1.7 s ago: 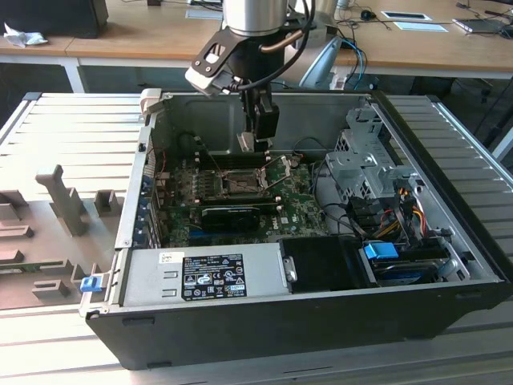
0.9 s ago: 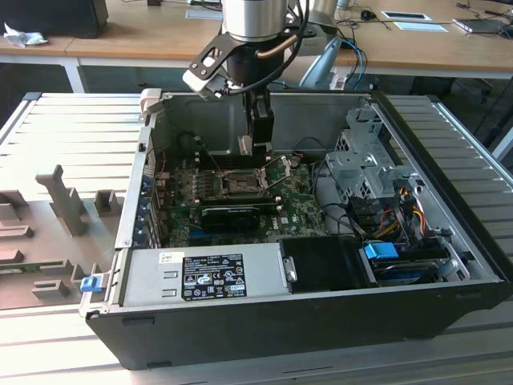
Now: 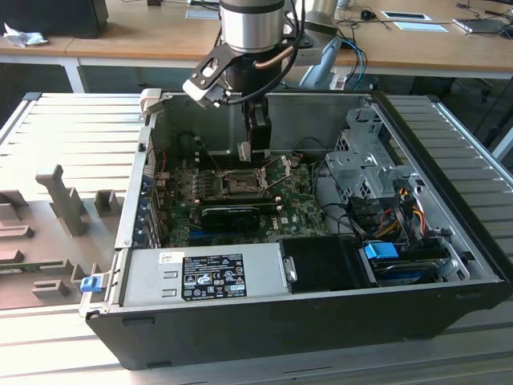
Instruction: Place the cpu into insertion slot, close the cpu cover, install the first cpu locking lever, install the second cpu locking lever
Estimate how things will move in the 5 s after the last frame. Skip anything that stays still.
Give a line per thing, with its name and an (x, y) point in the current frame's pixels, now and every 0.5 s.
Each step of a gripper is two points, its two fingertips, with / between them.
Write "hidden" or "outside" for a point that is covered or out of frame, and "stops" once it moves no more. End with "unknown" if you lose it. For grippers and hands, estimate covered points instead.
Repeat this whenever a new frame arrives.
silver CPU chip: (252, 152) (248, 156) (245, 161) (244, 165) (243, 169) (242, 173) (242, 176) (241, 178) stops
gripper: (259, 169)/(254, 151) (253, 174)/(249, 156) (250, 177)/(247, 160) (250, 181)/(246, 164) (249, 187)/(246, 169) (248, 189)/(244, 172) (247, 192)/(244, 176) (245, 197)/(243, 181) stops

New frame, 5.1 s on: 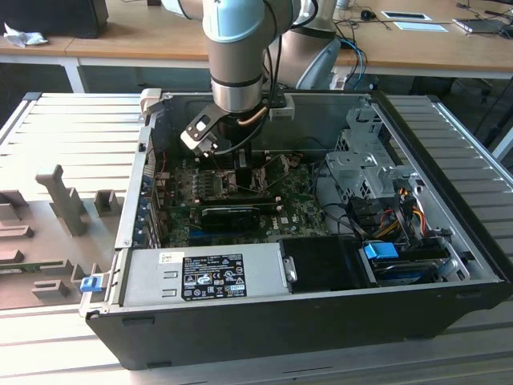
gripper: (245, 198)/(243, 179) (246, 194)/(243, 176) (245, 191)/(244, 180) (245, 185)/(245, 185) (245, 184)/(245, 184) (248, 184)/(248, 184) (250, 185)/(249, 184) (250, 183)/(250, 183) stops

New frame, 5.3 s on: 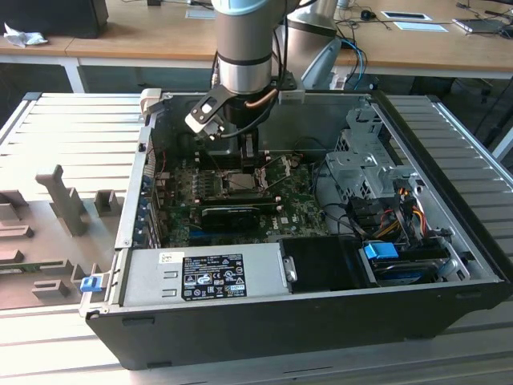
gripper: (250, 179)/(250, 179) (250, 179)/(250, 179) (250, 179)/(250, 178) (250, 177)/(250, 177) (250, 176)/(250, 176) (250, 174)/(250, 174) (250, 173)/(250, 172) (250, 171)/(250, 171) (250, 170)/(250, 169) stops

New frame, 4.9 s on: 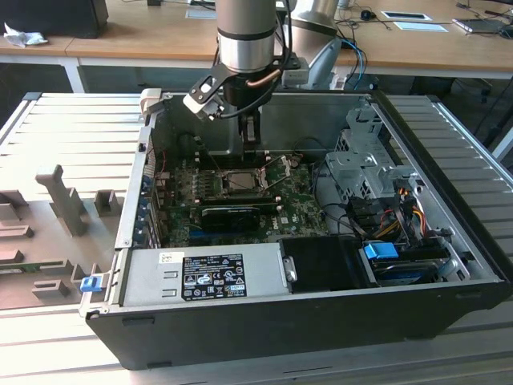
gripper: (250, 167)/(250, 166) (251, 164)/(251, 164) (251, 163)/(251, 163) (251, 161)/(251, 161) (251, 160)/(251, 160) (251, 159)/(251, 159) stops

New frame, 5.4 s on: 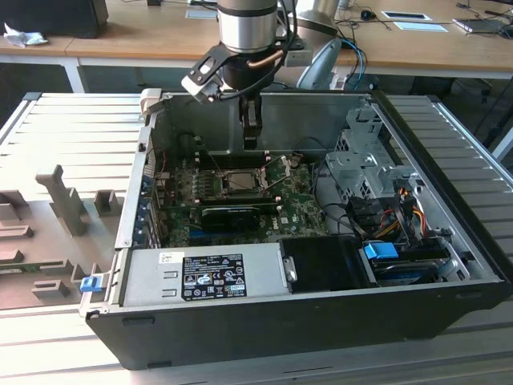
gripper: (251, 155)/(251, 155) (251, 154)/(251, 153) (251, 152)/(251, 152) (252, 150)/(252, 150) (260, 150)/(260, 150) (263, 150)/(263, 149) (268, 149)/(268, 149) (272, 149)/(271, 149) (275, 149)/(275, 149) (278, 149)/(278, 149) (282, 149)/(282, 149)

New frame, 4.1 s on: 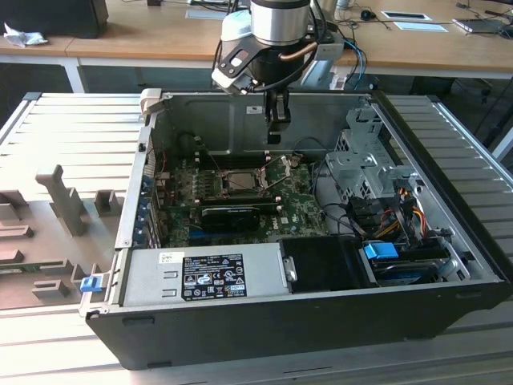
gripper: (275, 149)/(275, 149) (279, 149)/(279, 149) (283, 149)/(283, 148) (288, 148)/(288, 148) (292, 149)/(292, 148) (293, 150)/(293, 150) (292, 152)/(292, 151) (294, 154)/(293, 154) (294, 160)/(294, 160) (299, 164)/(299, 164) (304, 169)/(304, 169)

